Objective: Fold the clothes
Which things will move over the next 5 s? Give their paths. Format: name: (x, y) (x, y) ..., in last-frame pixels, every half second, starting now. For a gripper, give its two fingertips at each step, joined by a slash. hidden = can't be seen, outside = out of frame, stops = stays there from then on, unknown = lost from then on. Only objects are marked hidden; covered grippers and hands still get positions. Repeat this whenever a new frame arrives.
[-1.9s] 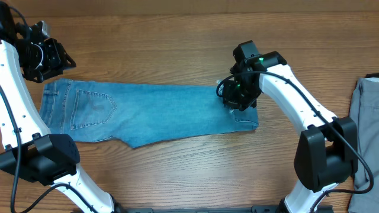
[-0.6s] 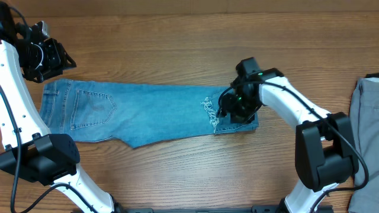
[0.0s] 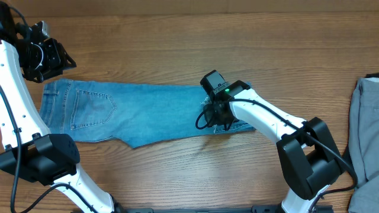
robot's left gripper: (63, 72)/(76, 65) (63, 72)/(76, 65) (63, 72)/(76, 65) (63, 72)/(76, 65) (63, 72)/(76, 65) (63, 72)/(76, 65) (63, 72)/(76, 65) (63, 72)/(76, 64) (64, 71)/(77, 64) (65, 70)/(77, 63) (59, 59)/(91, 53)
robot's right gripper: (211, 121)/(225, 118) (222, 120)/(223, 120) (214, 117)/(225, 115) (210, 126)/(219, 123) (218, 123)/(218, 123) (206, 110)/(207, 110) (192, 116)/(204, 113) (232, 95)/(232, 95) (240, 117)/(240, 117) (233, 109)/(247, 112) (258, 91)/(272, 97)

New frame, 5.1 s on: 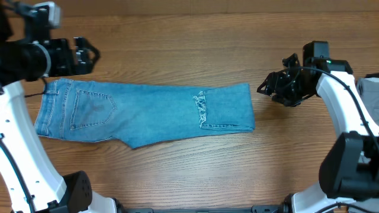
blue denim jeans: (137, 111) (137, 111) (137, 111) (165, 111) (176, 109) (165, 109) (162, 109) (162, 109) stops
robot's left gripper: (64, 58)/(99, 54) (28, 72)/(74, 65) (19, 76)/(67, 67) stops
robot's right gripper: (257, 92)/(271, 98) (245, 103)/(258, 109) (239, 111)/(239, 111) (280, 100)/(280, 100) (254, 93)/(254, 93) (200, 98)/(200, 98) (183, 107)/(183, 107) (179, 106)/(179, 106) (179, 106)/(180, 106) (170, 110)/(170, 110) (171, 111)/(171, 111)

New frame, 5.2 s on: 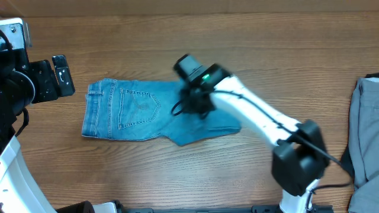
blue denim jeans: (160, 109) (194, 105) (216, 103) (219, 103) (221, 104) (221, 104) (221, 104) (221, 104) (221, 104) (192, 103) (177, 103)
robot's left gripper: (18, 76)/(67, 68) (18, 76)/(67, 68) (18, 76)/(67, 68) (18, 76)/(67, 68) (18, 76)/(67, 68) (18, 76)/(67, 68) (45, 64)/(88, 59) (142, 69)/(156, 68) (154, 101)/(154, 101) (105, 101)/(105, 101) (82, 81)/(89, 78)
robot's right gripper: (194, 108)/(194, 108) (291, 76)/(291, 76) (312, 84)/(312, 84) (326, 91)/(346, 100) (251, 86)/(251, 86) (194, 112)/(194, 112) (212, 98)/(213, 98) (250, 92)/(251, 92) (262, 96)/(264, 97) (273, 94)/(280, 98) (245, 97)/(257, 100)

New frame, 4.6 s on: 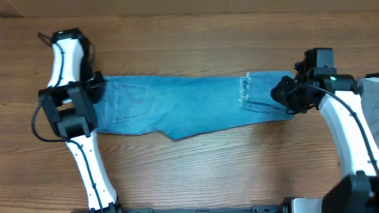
blue denim jeans: (182, 103) (175, 103) (171, 103) (171, 103) (171, 103) (169, 103) (166, 103) stops
robot's left gripper: (97, 101)/(97, 101) (81, 74)/(91, 69) (71, 47)/(92, 39) (75, 46)/(97, 38) (74, 47)/(98, 37) stops
robot's right gripper: (271, 96)/(279, 100) (241, 96)/(253, 99) (233, 96)/(247, 97) (241, 100)/(243, 100) (246, 95)/(246, 95) (241, 96)/(241, 96) (222, 98)/(222, 98) (214, 106)/(215, 106) (201, 107)/(213, 106) (267, 89)/(270, 91) (262, 123)/(262, 123)

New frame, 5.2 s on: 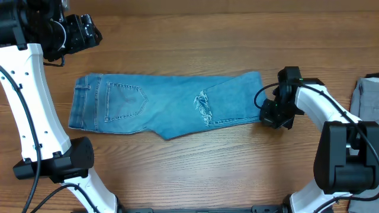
robot's right gripper: (263, 124)/(264, 124) (226, 107)/(235, 109) (208, 115)/(221, 114) (207, 117)/(219, 116) (206, 121)/(207, 121) (198, 103)/(198, 103) (193, 106)/(202, 106) (258, 93)/(258, 93) (250, 119)/(251, 119) (258, 89)/(273, 94) (251, 99)/(266, 105)

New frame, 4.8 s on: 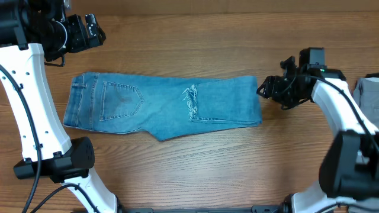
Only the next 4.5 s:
blue denim jeans: (159, 104) (159, 104) (178, 102) (194, 100) (194, 100) (187, 101) stops
robot's left gripper: (71, 47)/(104, 36) (26, 54)/(64, 39) stops
robot's right gripper: (256, 93)/(271, 99) (247, 104)/(259, 109) (255, 109)/(255, 109) (290, 82)/(290, 82) (237, 83)/(237, 83) (201, 100)/(202, 100) (200, 99)/(200, 99) (213, 96)/(213, 96) (189, 98)/(197, 97) (212, 87)/(212, 87)

